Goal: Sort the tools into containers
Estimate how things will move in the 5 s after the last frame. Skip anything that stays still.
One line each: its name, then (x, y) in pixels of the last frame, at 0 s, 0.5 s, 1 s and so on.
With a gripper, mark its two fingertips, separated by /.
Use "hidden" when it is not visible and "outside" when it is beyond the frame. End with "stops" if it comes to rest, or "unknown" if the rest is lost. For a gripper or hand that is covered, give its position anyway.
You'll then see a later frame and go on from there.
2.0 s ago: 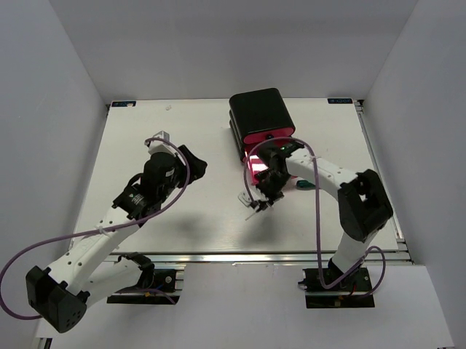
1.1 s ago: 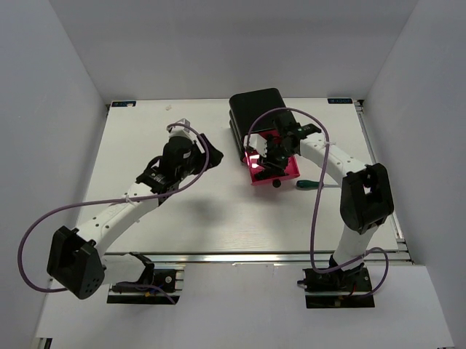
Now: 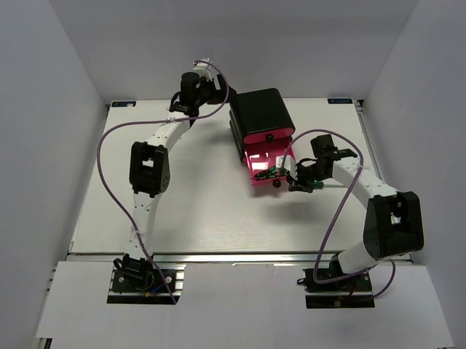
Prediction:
pink drawer with black knob: (271, 164) (269, 161) (267, 156) (263, 142) (261, 134) stops
small black-green screwdriver: (270, 171) (268, 170) (265, 165) (261, 150) hidden hidden hidden hidden hidden hidden hidden
robot's left gripper: (219, 91)/(234, 91) (226, 88)/(239, 89) (230, 94)/(243, 95) (231, 94)/(243, 95) (231, 95)/(243, 96) (232, 96)/(244, 97) (230, 97)/(243, 97) stops
robot's right gripper: (289, 190)/(289, 190) (281, 183)/(281, 183) (278, 176)/(278, 176) (274, 157)/(274, 156) (274, 145)/(276, 142) (275, 148)/(279, 144) (278, 161)/(284, 157) (264, 168)/(275, 167) (260, 154)/(271, 157) (266, 159)/(267, 159) (261, 149)/(273, 153)

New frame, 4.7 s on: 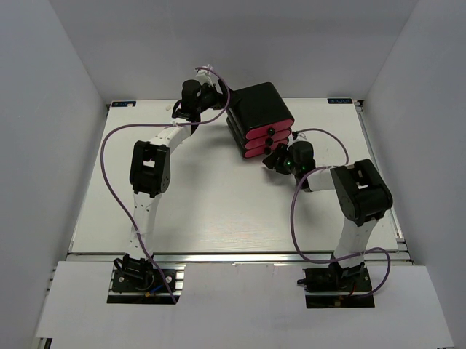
pink drawer with black knob: (262, 142) (262, 142) (262, 141) (262, 140) (263, 140) (268, 148) (268, 155) (270, 159) stops
robot's left gripper: (228, 97)/(240, 96) (228, 97)/(240, 96) (227, 97)/(240, 96) (227, 98)/(240, 96) (227, 98)/(239, 96) (227, 98)/(239, 96) (227, 98)/(239, 96) (225, 100)/(237, 98) (210, 105)/(224, 102) (180, 106)/(196, 101) (173, 130)/(191, 126)
robot's right gripper: (265, 160)/(273, 163) (262, 148)/(272, 152) (267, 153)/(271, 155) (267, 147)/(275, 149) (266, 147)/(272, 149) (272, 157)/(278, 159) (272, 173)/(284, 174) (271, 188)/(275, 179) (305, 192)/(312, 176) (311, 193)/(314, 179) (314, 194)/(314, 189)

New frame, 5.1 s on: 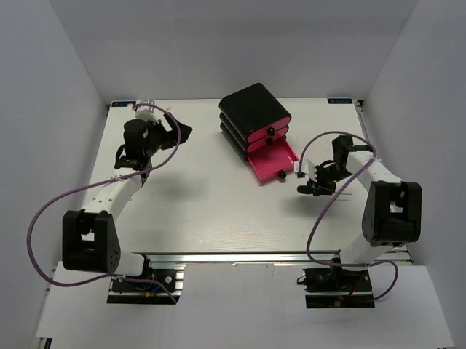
large green-handled screwdriver: (318, 191) (295, 171) (277, 157) (274, 157) (276, 163) (277, 169) (277, 169) (277, 169) (275, 163) (273, 160) (268, 156)
robot's left gripper: (173, 132)/(190, 128) (172, 139)/(189, 133) (170, 140)/(187, 135) (170, 140)/(187, 135) (170, 141)/(187, 135) (172, 143)/(188, 137) stops
robot's right gripper: (314, 194)/(313, 188) (276, 168)/(276, 163) (272, 156)/(273, 151) (269, 162)/(269, 154) (278, 160)/(279, 153) (291, 166)/(293, 160) (314, 159)/(314, 150) (308, 162)/(306, 153) (301, 161)/(300, 157) (300, 158)/(300, 158) (293, 155)/(293, 155)

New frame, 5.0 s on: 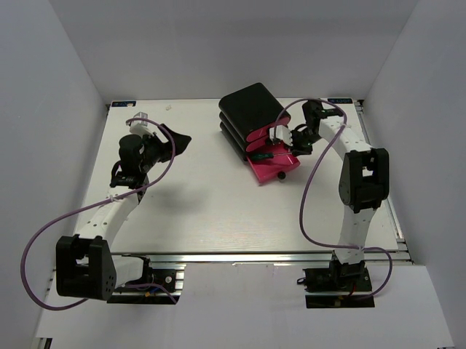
pink drawer with black knob: (272, 160) (269, 161) (268, 161) (268, 161) (268, 161) (267, 158) (263, 152) (257, 145) stops
robot's left gripper: (174, 144)/(189, 137) (173, 143)/(189, 137) (173, 143)/(189, 137) (181, 131)/(196, 126) (207, 85)/(222, 84) (220, 90)/(235, 90) (231, 97)/(243, 99) (232, 99)/(243, 101) (229, 97)/(241, 99) (217, 91)/(231, 89) (181, 78)/(200, 74)
robot's right gripper: (293, 155)/(293, 155) (285, 156)/(285, 156) (279, 165)/(282, 160) (287, 162)/(287, 162) (289, 184)/(289, 184) (283, 172)/(283, 172) (278, 161)/(278, 161) (269, 155)/(269, 154) (266, 155)/(267, 151) (288, 158)/(298, 139) (290, 126)/(303, 118)

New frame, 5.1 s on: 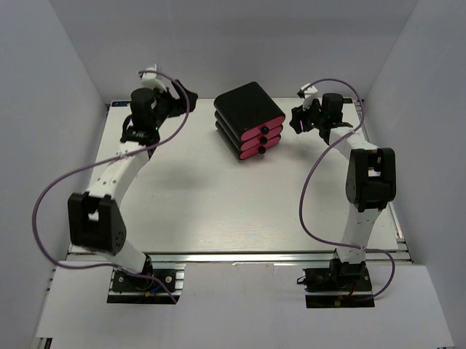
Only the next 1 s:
robot's left gripper: (175, 98)/(195, 94) (164, 135)/(185, 130) (166, 145)/(186, 140)
robot's right gripper: (291, 123)/(301, 117) (280, 126)/(285, 123) (277, 138)/(284, 133)

